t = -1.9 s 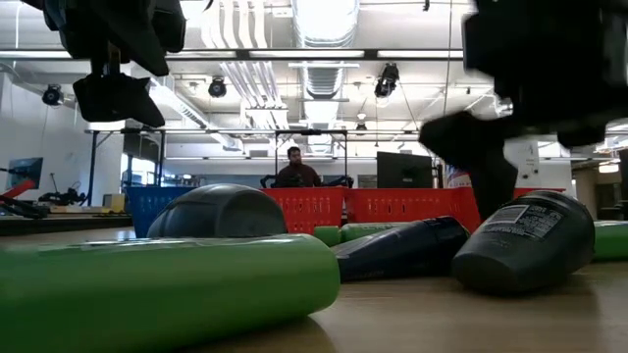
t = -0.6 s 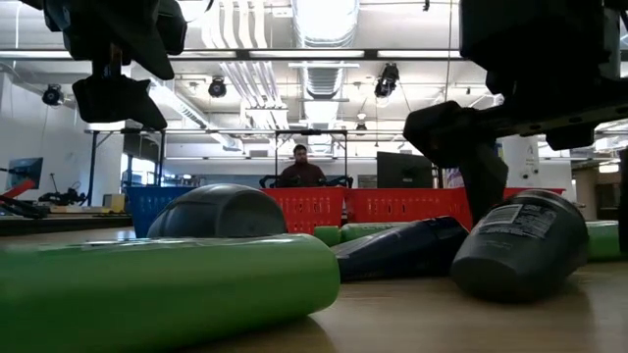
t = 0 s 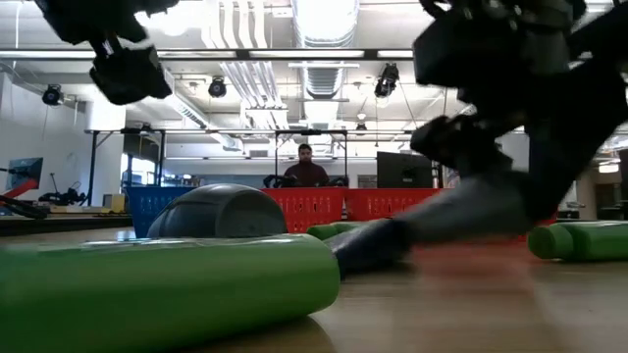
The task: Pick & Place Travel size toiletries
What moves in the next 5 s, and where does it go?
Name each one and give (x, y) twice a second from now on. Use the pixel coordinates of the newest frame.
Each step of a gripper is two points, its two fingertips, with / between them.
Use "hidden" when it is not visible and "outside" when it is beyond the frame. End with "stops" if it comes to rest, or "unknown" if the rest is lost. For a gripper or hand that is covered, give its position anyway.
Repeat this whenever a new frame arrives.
dark grey bottle: (471, 209) (416, 127) (361, 45) (326, 21) (305, 36) (283, 51) (228, 92) (195, 152) hidden hidden hidden
robot's left gripper: (166, 96)/(144, 43) (240, 37)/(218, 33) outside/(294, 8) outside/(322, 13) (327, 5)/(324, 13) (304, 37)/(301, 42) (207, 98)/(217, 97) (193, 168)/(209, 162) (198, 191)/(225, 182) (209, 158)/(235, 148) (223, 127)/(231, 108)
robot's right gripper: (536, 216)/(483, 224) (412, 34)/(404, 80) outside/(360, 33) outside/(359, 35) outside/(349, 34) (352, 1)/(353, 57) (389, 13)/(405, 50) (393, 30)/(410, 57) (397, 35)/(414, 64) (487, 48)/(472, 80) outside/(620, 99)

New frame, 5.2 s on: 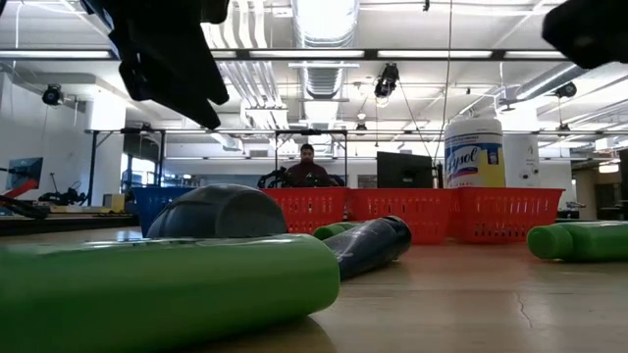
dark grey bottle: hidden hidden hidden (579, 120) (417, 40) (372, 21) (355, 18) (339, 14) (242, 84) (124, 173) (67, 208)
robot's left gripper: (217, 127)/(226, 104) (210, 125)/(212, 101) (195, 126)/(190, 102) (156, 121)/(117, 93) (245, 10)/(232, 31) (299, 7)/(292, 25) outside/(325, 12) outside/(340, 4) (288, 50)/(287, 57) (249, 108)/(248, 110) (60, 185)/(30, 183)
robot's right gripper: outside outside outside outside/(607, 174) (449, 34)/(435, 82) outside/(372, 43) outside/(357, 44) outside/(357, 41) outside/(367, 54) outside/(396, 51) (401, 11)/(402, 64)

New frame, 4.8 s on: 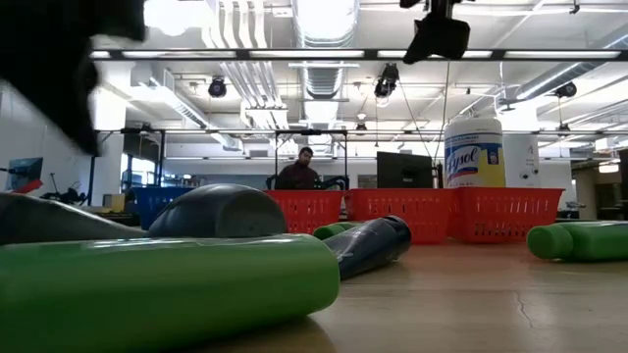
dark grey bottle: (54, 226) (86, 182) (117, 139) (149, 95) (176, 140) (203, 185) (208, 194) stops
dark grey bottle: (216, 226) (216, 226) (216, 226) (216, 226) (216, 226) (216, 226) (215, 226) (213, 226) (212, 226) (212, 156) (276, 34)
robot's left gripper: (107, 155)/(103, 153) (39, 218)/outside (58, 258)/(19, 270) (157, 130)/(180, 107) (186, 181)/(225, 163) (209, 100)/(201, 56) (57, 102)/outside outside outside outside outside
robot's right gripper: (404, 9)/(406, 62) (402, 10)/(403, 65) (402, 17)/(404, 65) (401, 25)/(406, 72) (406, 20)/(409, 69) (437, 7)/(426, 81) (316, 47)/(361, 134) (164, 165)/(269, 211) (141, 285)/(250, 289) (198, 237)/(247, 242) outside

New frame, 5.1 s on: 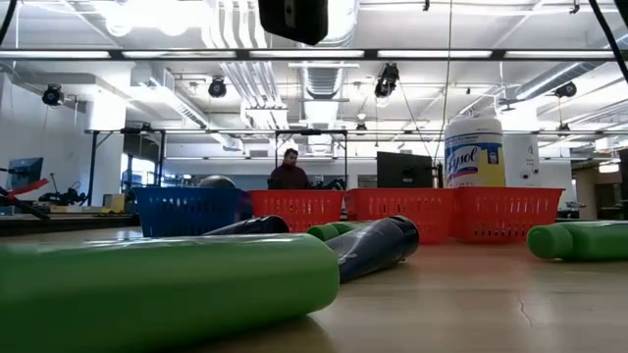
dark grey bottle: (292, 8) (295, 6) (296, 5) (293, 3) (260, 7) (178, 21) (172, 101) (179, 136) (179, 146) (177, 154) (175, 161)
robot's left gripper: outside outside outside outside outside outside/(190, 3) (185, 131)/(182, 125) (175, 146)/(175, 133) (204, 136)/(218, 135) (191, 156)/(213, 153) (188, 173)/(213, 171)
robot's right gripper: outside outside outside outside outside outside outside/(359, 10) outside/(375, 33) outside/(373, 34) stops

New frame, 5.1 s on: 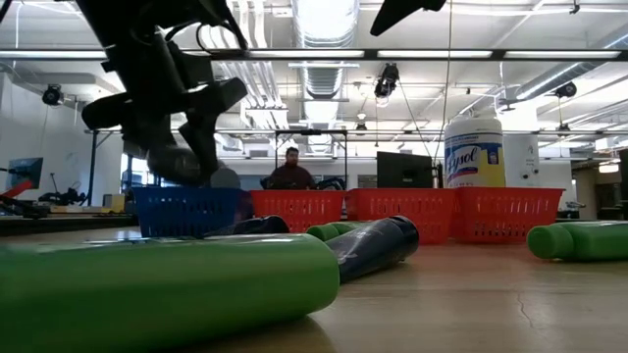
dark grey bottle: (175, 163) (173, 171) (172, 179) stops
green bottle: (587, 241) (587, 241) (587, 241) (587, 242) (587, 242) (511, 205) (417, 159) hidden hidden hidden hidden
robot's left gripper: (186, 172)/(213, 170) (194, 136)/(221, 131) (193, 71)/(200, 57) (175, 69)/(180, 51) (177, 69)/(185, 49) (173, 70)/(178, 49) (176, 72)/(183, 59) (172, 88)/(174, 84) (168, 85)/(168, 79) stops
robot's right gripper: (352, 0)/(375, 36) outside/(380, 33) (532, 84)/(483, 121) outside/(552, 205) outside/(591, 260) (607, 181)/(573, 193) (383, 125)/(399, 141) (363, 155)/(396, 176) (391, 133)/(354, 145) (383, 207)/(345, 206) (392, 251)/(343, 242)

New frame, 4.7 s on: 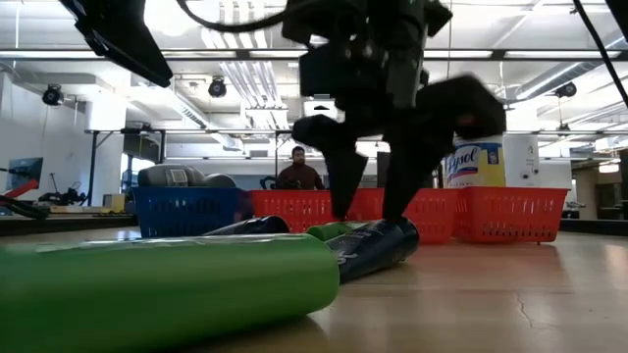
green bottle: (353, 238) (353, 238) (362, 168) hidden hidden hidden hidden hidden hidden hidden hidden
green bottle: (162, 292) (162, 292) (162, 292) (162, 292) (162, 292) (162, 292) (161, 292) (157, 290) (177, 261) (302, 43) (354, 47)
robot's left gripper: (167, 85)/(170, 78) (168, 85)/(172, 77) (169, 84)/(171, 77) (170, 97)/(148, 83) (161, 119)/(153, 75) (140, 126)/(167, 89) (156, 230)/(220, 222) (108, 285)/(147, 306) (116, 313)/outside (278, 71)/(296, 74) (332, 69)/(348, 71)
robot's right gripper: (383, 220)/(339, 215) (388, 248)/(353, 242) (334, 110)/(331, 116) (388, 181)/(414, 191) (404, 118)/(433, 135) (434, 101)/(459, 124) (441, 103)/(461, 124) (448, 112)/(469, 132) (472, 94)/(485, 125) (428, 4)/(442, 58) (410, 5)/(426, 66)

